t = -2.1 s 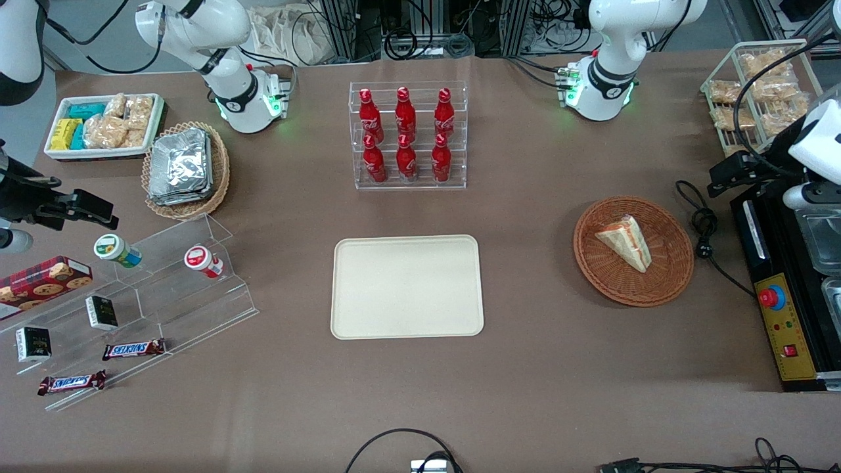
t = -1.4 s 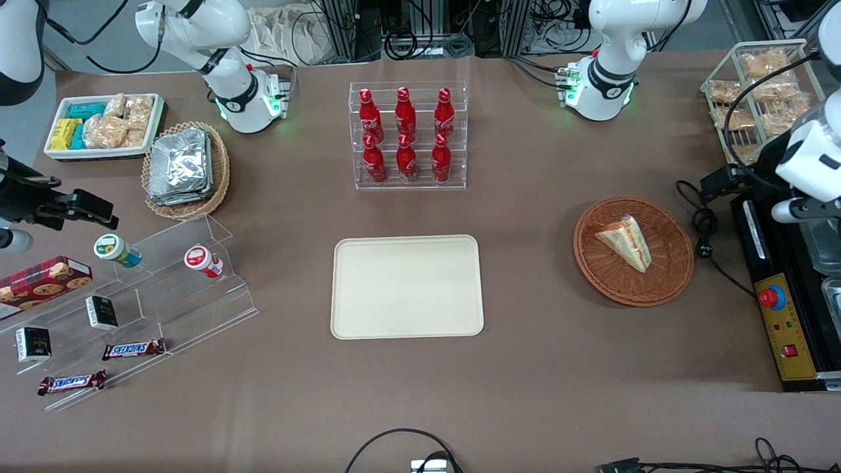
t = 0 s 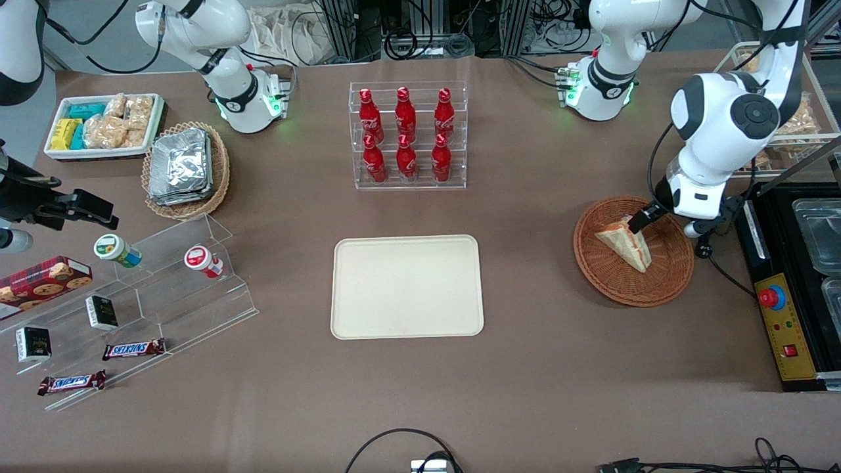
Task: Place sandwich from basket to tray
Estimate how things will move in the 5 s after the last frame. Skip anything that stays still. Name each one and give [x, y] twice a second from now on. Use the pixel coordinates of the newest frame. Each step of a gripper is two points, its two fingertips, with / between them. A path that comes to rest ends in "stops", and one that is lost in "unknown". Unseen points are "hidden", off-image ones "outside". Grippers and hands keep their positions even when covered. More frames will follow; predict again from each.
triangular sandwich: [627, 242] [627, 242] [627, 242] [628, 243] [629, 244] [624, 245] [604, 246] [562, 250] [525, 258] [500, 270] [477, 282]
gripper: [633, 231]/[661, 211] [623, 234]/[649, 215] [617, 241]/[642, 222] [617, 242]/[633, 230] [623, 239]/[629, 235] [626, 232]/[634, 230] [607, 229]/[617, 230] [559, 227]/[570, 230] [525, 235]/[535, 237] [498, 247]/[507, 248] [474, 260]/[483, 261]

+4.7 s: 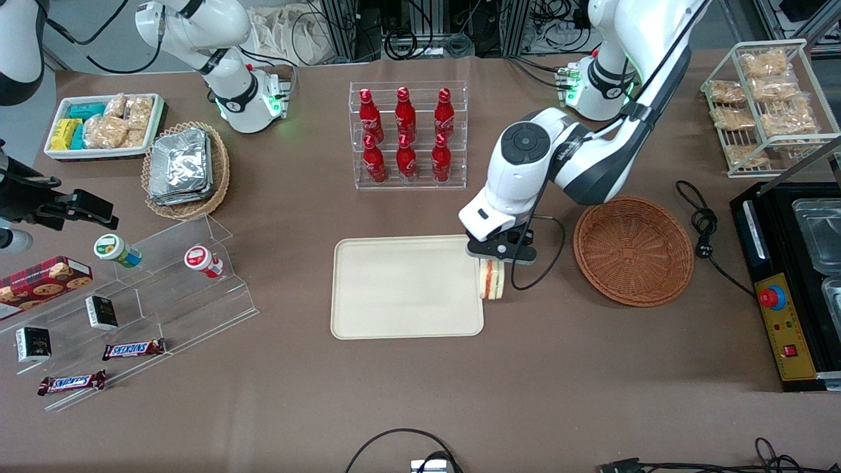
triangular sandwich: [491, 276] [467, 286] [456, 288] [454, 284] [455, 282] [456, 282] hidden [455, 279] stops
gripper: [487, 253]/[497, 254] [464, 263]/[473, 264] [453, 266]/[462, 267] [448, 267]/[456, 268] [437, 265]/[466, 268] [437, 278]/[473, 280] [475, 297]/[515, 293] [539, 310]/[583, 295] [605, 307]/[650, 289] [653, 281]/[702, 268] [716, 227]/[774, 220]

